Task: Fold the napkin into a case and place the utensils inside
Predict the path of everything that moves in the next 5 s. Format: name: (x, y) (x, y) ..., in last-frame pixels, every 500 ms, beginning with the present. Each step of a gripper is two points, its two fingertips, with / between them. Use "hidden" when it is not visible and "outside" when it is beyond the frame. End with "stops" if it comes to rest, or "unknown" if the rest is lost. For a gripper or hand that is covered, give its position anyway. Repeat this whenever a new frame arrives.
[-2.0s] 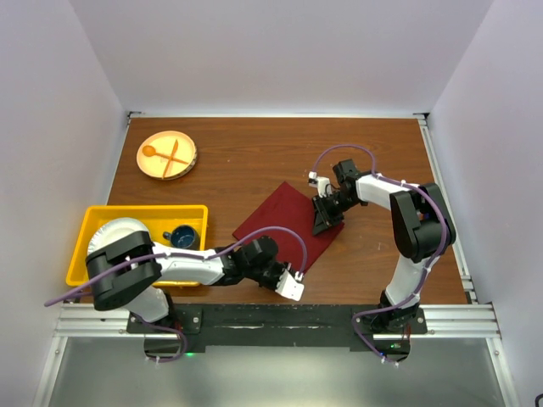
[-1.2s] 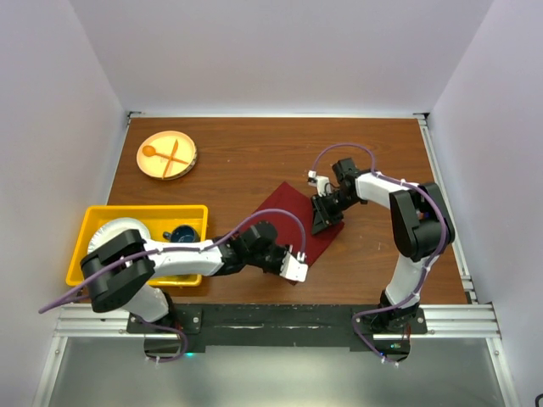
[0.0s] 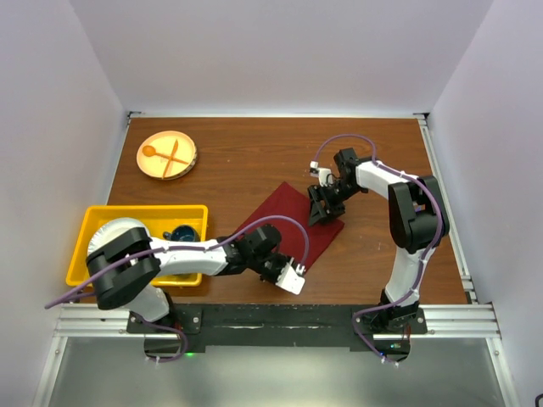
robot's left gripper: (294, 274)/(291, 280) (294, 273)/(291, 279) (292, 275)/(292, 275) (293, 222)/(293, 222) (285, 198)/(285, 198) (283, 195)/(283, 195) (284, 188)/(284, 188) (275, 178)/(277, 187) (261, 194)/(266, 204) (267, 202)/(272, 210) (275, 196)/(278, 199)
robot's right gripper: (309, 225)/(319, 223) (309, 225)/(319, 224) (309, 225)/(319, 224) (305, 216)/(319, 213) (304, 204)/(319, 201) (308, 205)/(321, 203) (311, 206)/(321, 204) (317, 210)/(322, 208) (319, 226)/(325, 224) (316, 206)/(324, 204) (315, 206)/(319, 205)

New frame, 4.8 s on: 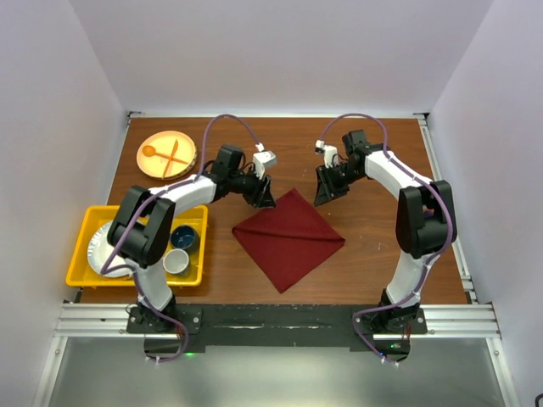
robot's left gripper: (271, 198)/(275, 204) (276, 198)/(279, 201) (283, 198)/(284, 199) (283, 215)/(284, 215) (282, 209)/(283, 210) (284, 218)/(291, 221) (281, 226)/(287, 223) (276, 223)/(281, 220) (270, 223)/(275, 219) (263, 225)/(270, 221) (261, 225)/(269, 221)
robot's right gripper: (315, 204)/(319, 203) (312, 212)/(316, 211) (305, 215)/(308, 214) (304, 225)/(307, 225) (302, 213)/(307, 212) (287, 217)/(294, 218) (291, 225)/(297, 229) (303, 223)/(307, 228) (308, 224)/(312, 229) stops

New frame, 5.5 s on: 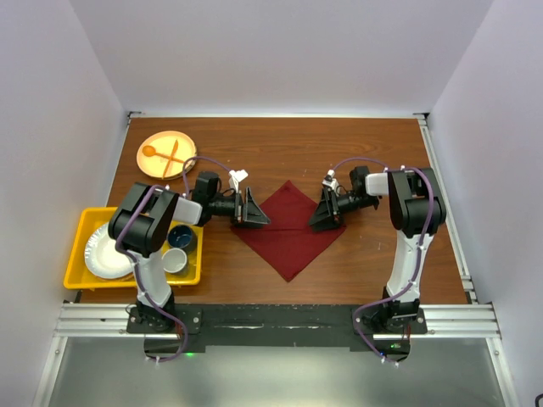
dark red napkin: (289, 229) (289, 229) (289, 229) (290, 229) (290, 229) (290, 229) (290, 229) (292, 232) (293, 233) (291, 237) (288, 241)
robot's left gripper: (261, 225)/(269, 222) (261, 225)/(269, 222) (267, 224)/(276, 225) (259, 223)/(269, 222) (286, 217)/(294, 223) (310, 226)/(320, 229) (299, 227)/(309, 228) (282, 212)/(293, 219) (269, 207)/(270, 209) (272, 197)/(274, 200) (282, 194)/(286, 200)
robot's right gripper: (309, 224)/(313, 230) (309, 224)/(313, 230) (309, 224)/(314, 230) (309, 224)/(314, 230) (315, 214)/(318, 216) (321, 224)/(323, 225) (322, 224)/(324, 225) (323, 231)/(325, 232) (319, 199)/(323, 200) (313, 211)/(317, 210) (309, 228)/(315, 227)

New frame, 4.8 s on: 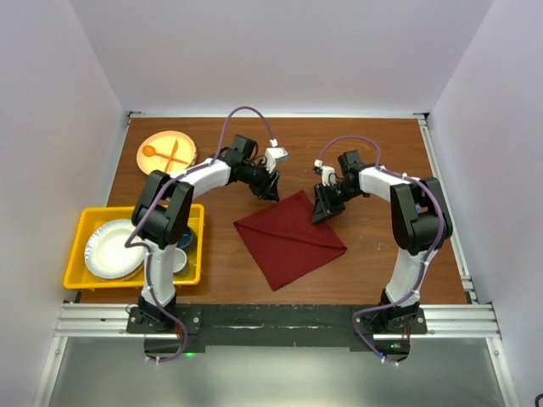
robot's left gripper: (275, 192)/(279, 199) (289, 199)/(292, 205) (293, 200)/(295, 204) (294, 197)/(297, 202) (299, 202)/(299, 202) (299, 200)/(299, 200) (298, 201)/(299, 204) (260, 198)/(263, 209) (255, 212)/(256, 220) (254, 214)/(254, 219) (252, 220)/(252, 220)
robot's right gripper: (312, 222)/(315, 221) (309, 216)/(317, 216) (306, 202)/(317, 202) (303, 199)/(314, 199) (300, 197)/(310, 198) (300, 200)/(306, 201) (304, 207)/(304, 207) (306, 206)/(306, 206) stops

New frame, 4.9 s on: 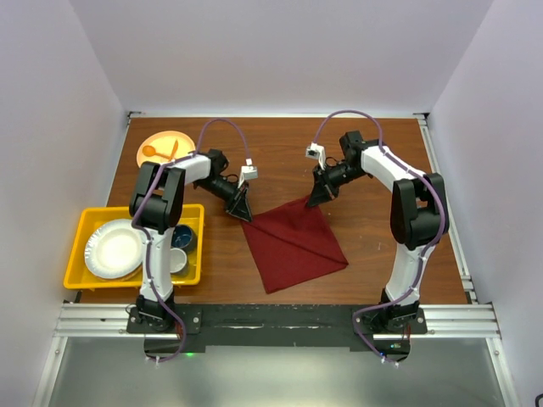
dark red napkin: (294, 244) (296, 232) (294, 191) (291, 150) (291, 199) (296, 222) (300, 237) (300, 238) (298, 235) (293, 227) (292, 225)
robot's left gripper: (252, 219)/(252, 219) (251, 211)/(251, 211) (248, 181)/(248, 181) (246, 127)/(246, 127) (252, 213)/(252, 213) (256, 244)/(256, 244) (252, 250)/(248, 265) (267, 240)/(266, 251) (258, 234)/(259, 238) (259, 216)/(262, 225) (306, 236)/(304, 247)
robot's right gripper: (308, 204)/(308, 204) (309, 193)/(309, 193) (310, 171)/(310, 171) (317, 128)/(317, 128) (316, 216)/(316, 216) (320, 256)/(320, 256) (332, 275)/(322, 249) (333, 208)/(340, 196) (324, 208)/(328, 207) (315, 175)/(323, 174) (349, 207)/(352, 208)

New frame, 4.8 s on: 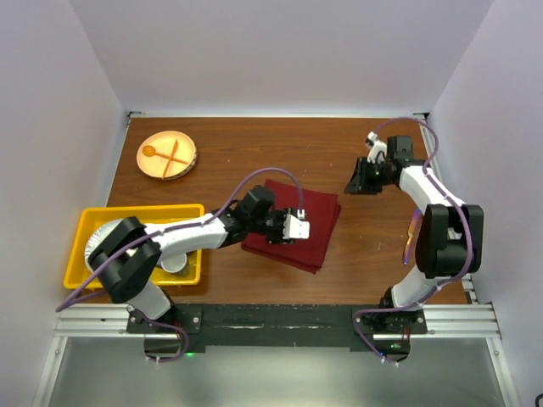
robot's left gripper: (296, 224)/(295, 237) (308, 247)/(305, 255) (291, 233)/(291, 240) (298, 235)/(297, 243) (297, 234)/(297, 242) (309, 242)/(307, 252) (314, 251)/(312, 258) (312, 255)/(312, 255) (311, 253)/(311, 253) (309, 250)/(309, 250) (308, 250)/(308, 250)
robot's right gripper: (344, 191)/(350, 192) (345, 211)/(347, 212) (334, 201)/(335, 201) (333, 203)/(334, 204) (332, 205)/(332, 205) (331, 205)/(331, 205) (331, 204)/(331, 204) (333, 202)/(333, 202) (334, 200)/(334, 200) (336, 199)/(355, 205) (322, 200)/(338, 213)

